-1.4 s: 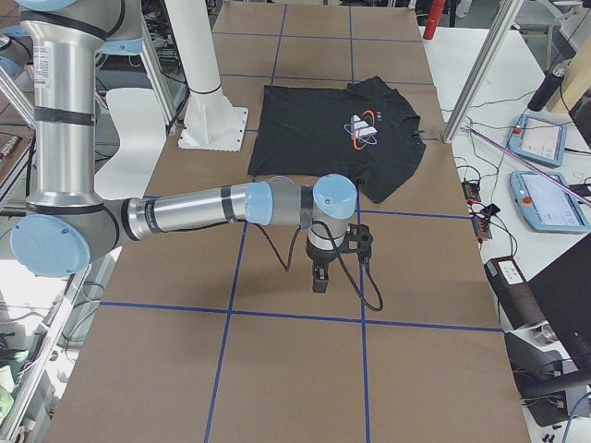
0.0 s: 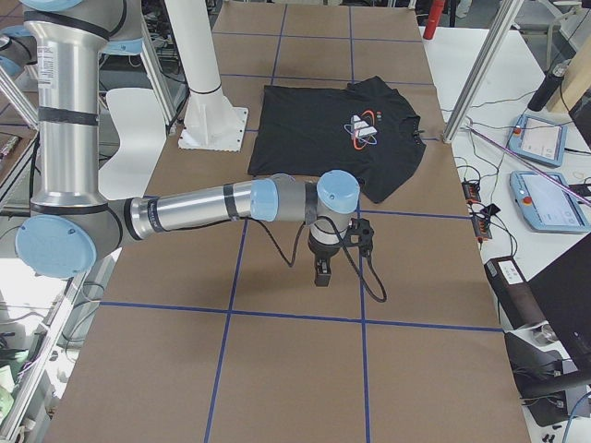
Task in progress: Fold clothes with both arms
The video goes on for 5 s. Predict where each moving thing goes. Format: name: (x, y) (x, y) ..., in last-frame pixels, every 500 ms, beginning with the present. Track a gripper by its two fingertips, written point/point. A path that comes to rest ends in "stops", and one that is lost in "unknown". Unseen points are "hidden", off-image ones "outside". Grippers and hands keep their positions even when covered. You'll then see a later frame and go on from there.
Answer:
robot's right gripper: (317, 250)/(319, 280) (327, 236)/(331, 264) (360, 203)/(363, 229) (378, 176)/(381, 198) (382, 181)/(386, 200) (380, 187)/(383, 205) (377, 193)/(379, 209) (376, 196)/(378, 209) stops

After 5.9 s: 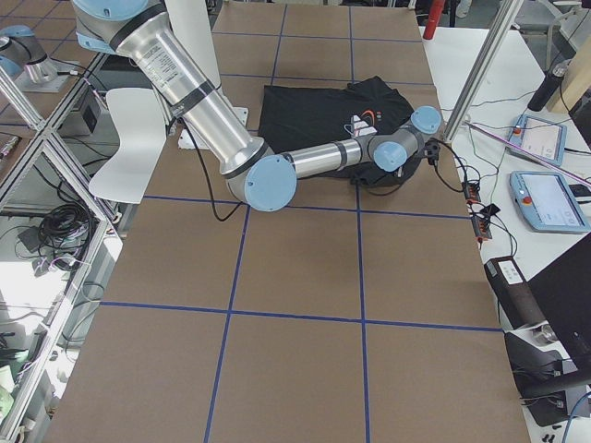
robot's left gripper: outside outside outside outside (369, 11)/(363, 16) (382, 46)/(376, 52) (384, 66)/(378, 72) (381, 70)/(377, 75) (378, 72)/(375, 76) stops
robot's right gripper: (389, 170)/(389, 170) (383, 143)/(383, 143) (378, 136)/(378, 136) (377, 136)/(376, 138) (377, 125)/(376, 138) (364, 136)/(363, 155) (361, 144)/(359, 164) stops

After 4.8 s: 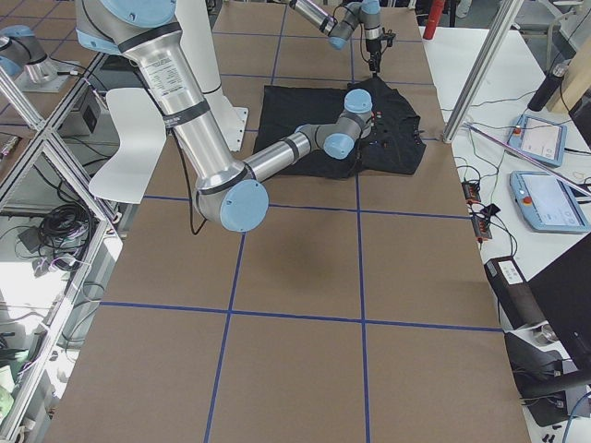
robot's left gripper: (377, 74)/(374, 79) (376, 75)/(373, 79) (375, 76)/(372, 80) (374, 78)/(373, 80) (375, 77)/(375, 77) (378, 79)/(378, 79) (377, 98)/(377, 98) (378, 94)/(376, 97) (365, 79)/(362, 82) (359, 75)/(356, 78) (353, 71)/(351, 74)
robot's right gripper: (361, 147)/(359, 167) (361, 148)/(359, 168) (361, 148)/(359, 168) (361, 148)/(359, 168) (361, 148)/(359, 168) (361, 148)/(359, 168) (361, 150)/(359, 170) (361, 149)/(357, 168) (330, 146)/(321, 165) (288, 149)/(279, 168) (263, 158)/(254, 176)

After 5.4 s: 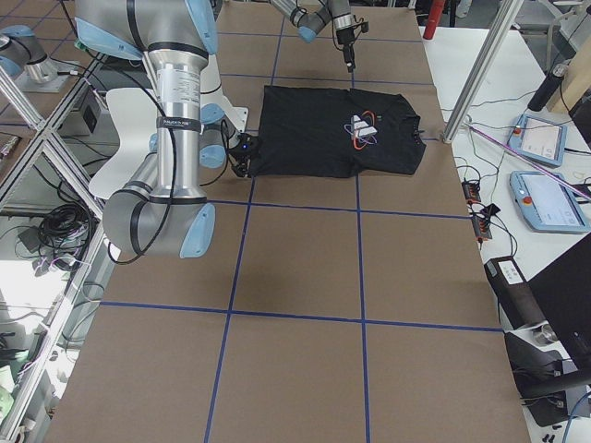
robot's left gripper: (352, 70)/(350, 73) (351, 70)/(349, 73) (351, 70)/(348, 74) (348, 69)/(346, 71) (320, 69)/(320, 71) (289, 80)/(291, 82) (271, 85)/(273, 88) (268, 87)/(269, 90) (265, 87)/(266, 90) stops
robot's right gripper: (256, 160)/(247, 178) (255, 164)/(249, 177) (253, 170)/(252, 172) (252, 168)/(252, 169) (249, 166)/(248, 167) stops

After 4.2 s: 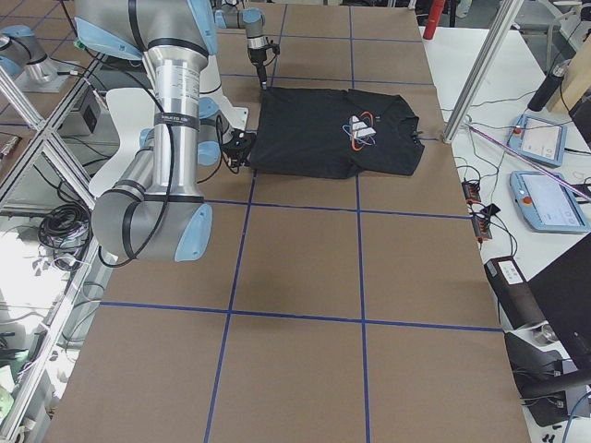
black printed T-shirt: (333, 133) (332, 132) (331, 131) (330, 130) (329, 128) (338, 129) (349, 130) (361, 131) (367, 131) (370, 131) (372, 130)
robot's left gripper: (262, 88)/(264, 91) (262, 90)/(263, 91) (263, 84)/(263, 84) (260, 71)/(260, 71) (275, 62)/(275, 62) (315, 61)/(315, 61) (344, 61)/(344, 61) (371, 72)/(371, 72) (382, 79)/(382, 79) (383, 80)/(383, 80) (387, 76)/(388, 77)
robot's right gripper: (247, 165)/(247, 166) (248, 166)/(247, 166) (248, 166)/(247, 166) (245, 162)/(245, 162) (257, 148)/(257, 148) (303, 145)/(303, 145) (342, 156)/(341, 157) (369, 158)/(369, 158) (384, 162)/(383, 162) (388, 164)/(388, 164) (397, 157)/(392, 165)

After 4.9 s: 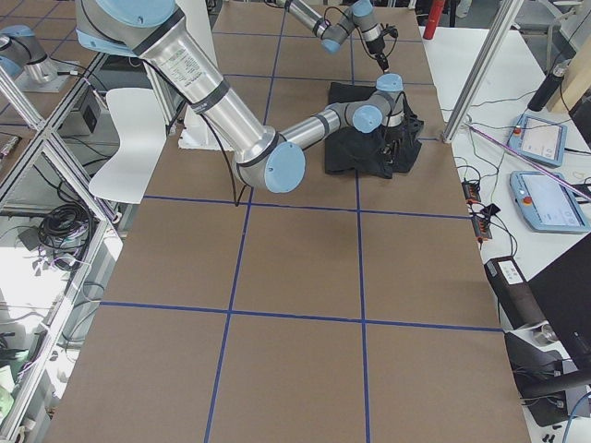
black printed T-shirt: (372, 130) (372, 130) (371, 130) (371, 130) (371, 130) (371, 130) (371, 130) (370, 130) (348, 137) (318, 145) (304, 148)
robot's left gripper: (386, 77)/(387, 77) (392, 69)/(394, 71) (394, 67)/(396, 69) (394, 67)/(397, 69) (394, 66)/(397, 68) (394, 66)/(397, 68) (394, 66)/(396, 68) (394, 66)/(397, 68) (394, 63)/(396, 65) (388, 63)/(389, 63) (368, 62)/(368, 62)
robot's right gripper: (396, 158)/(391, 166) (393, 148)/(385, 159) (358, 148)/(348, 161) (340, 152)/(330, 166) (335, 160)/(325, 173) (331, 163)/(322, 175) (327, 167)/(326, 169) (326, 164)/(326, 164) (294, 153)/(293, 153) (230, 136)/(230, 137) (240, 125)/(228, 133)

